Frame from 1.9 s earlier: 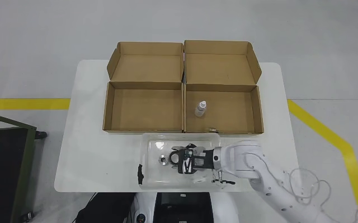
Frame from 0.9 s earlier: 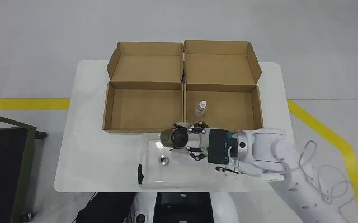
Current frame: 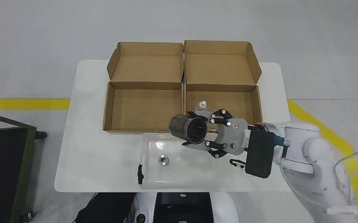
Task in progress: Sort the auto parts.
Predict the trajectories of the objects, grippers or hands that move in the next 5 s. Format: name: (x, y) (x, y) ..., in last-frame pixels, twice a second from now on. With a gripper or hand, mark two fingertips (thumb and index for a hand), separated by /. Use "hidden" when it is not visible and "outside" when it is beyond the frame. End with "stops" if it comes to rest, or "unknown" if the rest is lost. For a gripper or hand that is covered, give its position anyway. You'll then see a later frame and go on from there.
dark metal sleeve: (189, 128) (182, 131) (176, 133) (166, 128) (157, 120) (147, 117) (143, 115) (145, 117) (148, 118) stops
human hand: outside outside outside outside outside outside (73, 204)/(46, 210) (74, 207)/(47, 214) (75, 210)/(47, 218) outside outside
robot's right gripper: (184, 143)/(188, 114) (189, 147)/(193, 117) (173, 147)/(174, 122) (162, 141)/(164, 121) (151, 130)/(156, 113) (141, 125)/(145, 109) (138, 123)/(142, 109) (142, 123)/(146, 109) (143, 126)/(148, 106) (135, 138)/(141, 102) (145, 160)/(147, 119)

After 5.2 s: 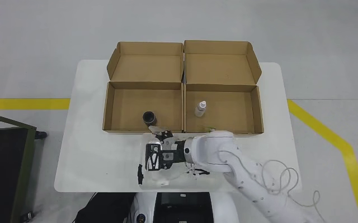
silver metal bushing: hidden hidden (163, 160) (163, 160) (163, 160) (163, 159) (162, 158) (164, 150) (169, 134) (175, 117) (185, 101)
robot's right gripper: (150, 170)/(151, 128) (159, 179)/(159, 140) (163, 176)/(162, 144) (161, 170)/(161, 151) (160, 164)/(160, 155) (160, 164)/(160, 155) (159, 163)/(159, 154) (154, 158)/(155, 147) (154, 144)/(156, 131) (164, 126)/(168, 112) (181, 108)/(187, 92)

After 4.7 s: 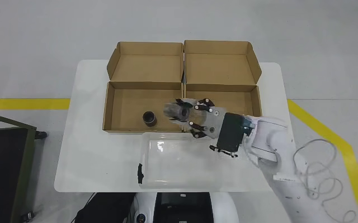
silver metal bushing: (177, 111) (190, 95) (193, 95) (184, 101) (175, 107) (168, 111) (166, 112) hidden hidden hidden hidden
robot's right gripper: (171, 118)/(175, 103) (186, 101)/(193, 84) (189, 101)/(196, 84) (178, 108)/(183, 96) (168, 109)/(173, 99) (163, 114)/(166, 105) (161, 115)/(164, 107) (162, 118)/(165, 110) (162, 119)/(165, 111) (157, 120)/(161, 105) (156, 123)/(162, 99)

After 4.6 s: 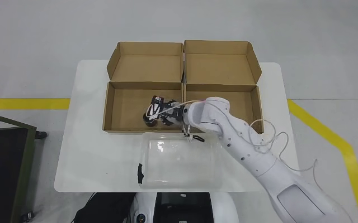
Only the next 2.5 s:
robot's right gripper: (155, 120)/(160, 104) (161, 126)/(169, 95) (196, 132)/(220, 97) (217, 147)/(248, 118) (243, 153)/(280, 129) (245, 152)/(282, 129)

